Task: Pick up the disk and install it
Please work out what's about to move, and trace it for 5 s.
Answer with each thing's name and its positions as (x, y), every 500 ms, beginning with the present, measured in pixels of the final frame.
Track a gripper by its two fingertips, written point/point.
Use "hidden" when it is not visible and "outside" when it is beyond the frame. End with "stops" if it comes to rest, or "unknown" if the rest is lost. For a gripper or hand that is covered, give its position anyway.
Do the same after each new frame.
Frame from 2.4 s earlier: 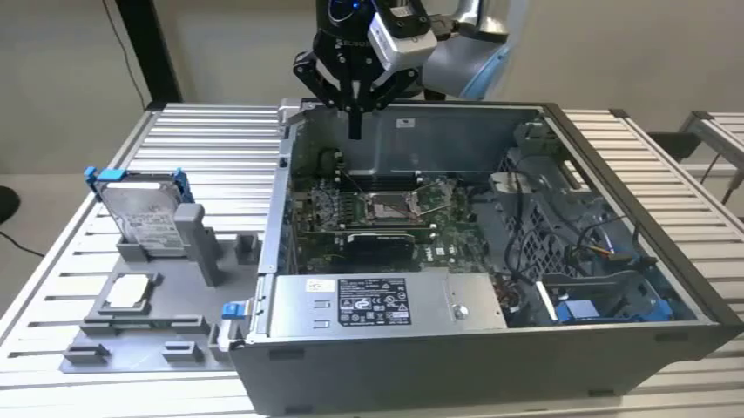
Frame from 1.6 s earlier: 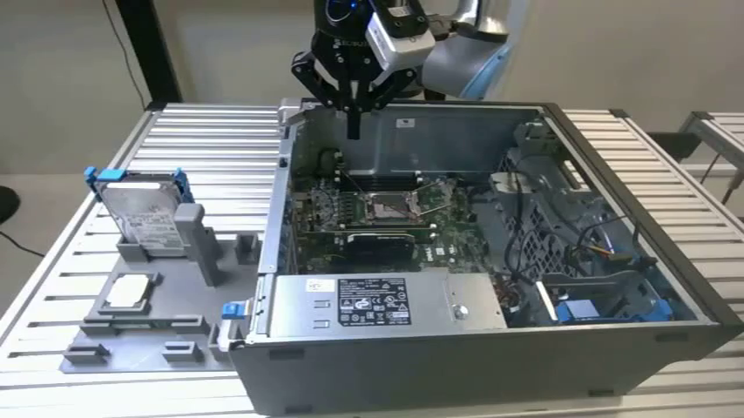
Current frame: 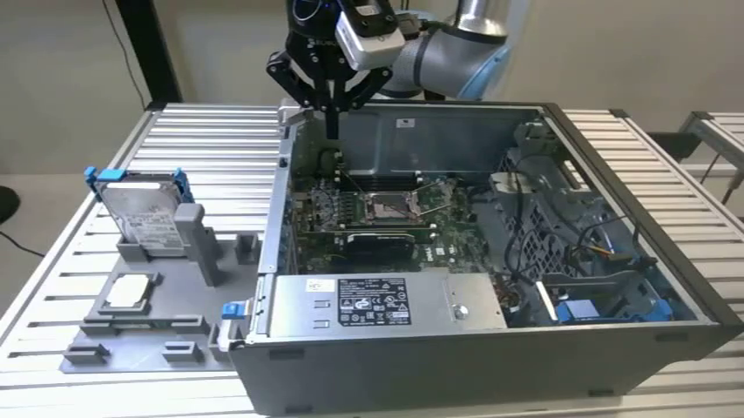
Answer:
gripper: (338, 133)/(338, 133) (329, 133)/(329, 133) (318, 133)/(318, 133) (308, 133)/(308, 133) (295, 133)/(295, 133) (282, 134)/(282, 134) (269, 134)/(269, 134) (255, 134)/(255, 134) (242, 134)/(242, 134) (229, 134)/(229, 134) (218, 134)/(218, 134)

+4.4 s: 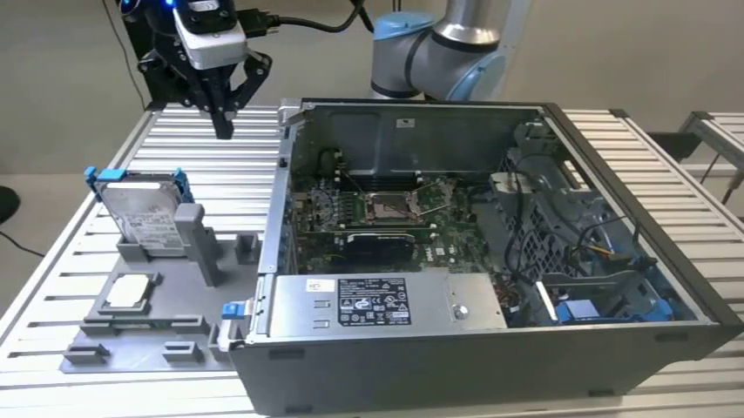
gripper: (231, 134)/(231, 134) (220, 134)/(220, 134) (210, 135)/(210, 135) (197, 135)/(197, 135) (185, 135)/(185, 135) (172, 135)/(172, 135) (157, 135)/(157, 135) (143, 136)/(143, 136) (129, 136)/(129, 136) (115, 136)/(115, 136) (101, 137)/(101, 137)

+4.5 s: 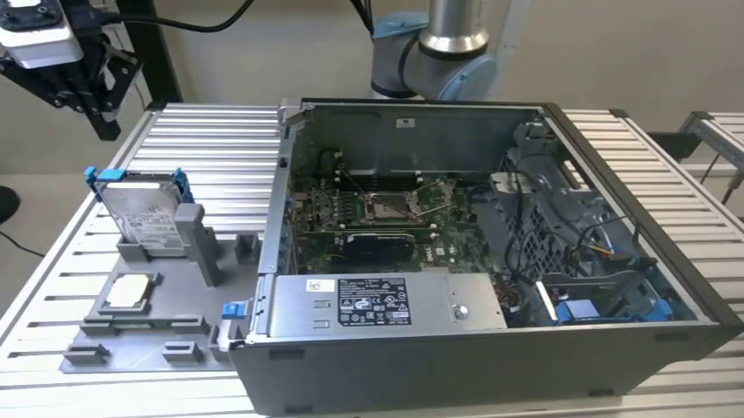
gripper: (115, 136)/(115, 136) (101, 137)/(101, 137) (90, 137)/(90, 137) (87, 137)/(87, 137) stops

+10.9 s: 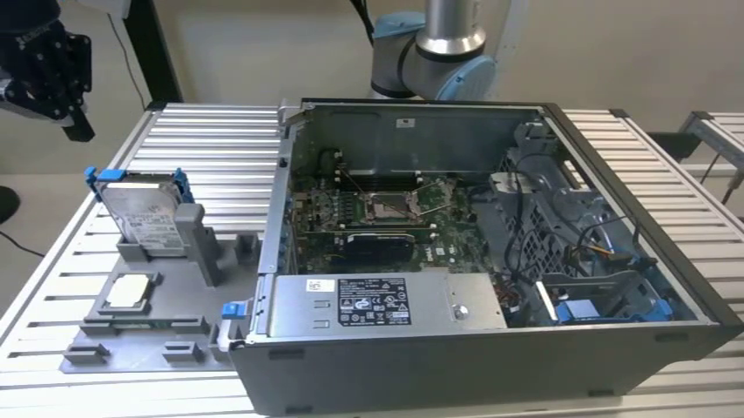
gripper: (85, 138)/(85, 138) (84, 138)/(84, 138) (84, 139)/(84, 139) (84, 139)/(84, 139) (84, 139)/(84, 139) (91, 107)/(63, 154) (91, 107)/(63, 154) (91, 107)/(63, 154) (92, 109)/(64, 155) (95, 114)/(68, 161) (100, 121)/(74, 168)

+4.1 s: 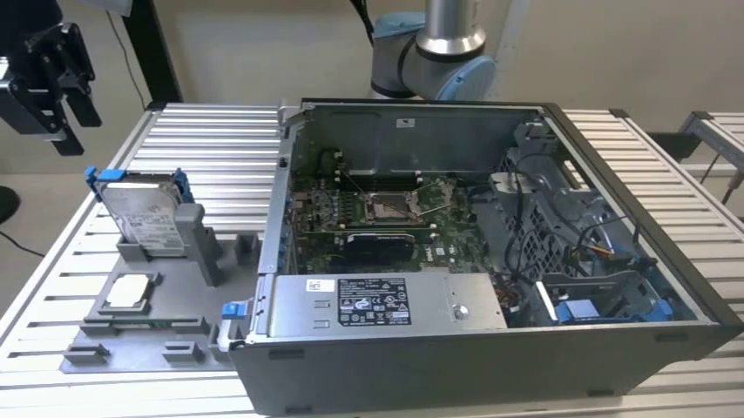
gripper: (93, 109)/(65, 156) (96, 116)/(69, 162) (101, 122)/(75, 169) (106, 129)/(81, 176) (110, 135)/(85, 182) (114, 141)/(89, 188) (117, 147)/(93, 195) (121, 153)/(97, 200) (125, 159)/(101, 206) (128, 164)/(105, 212) (131, 170)/(109, 217)

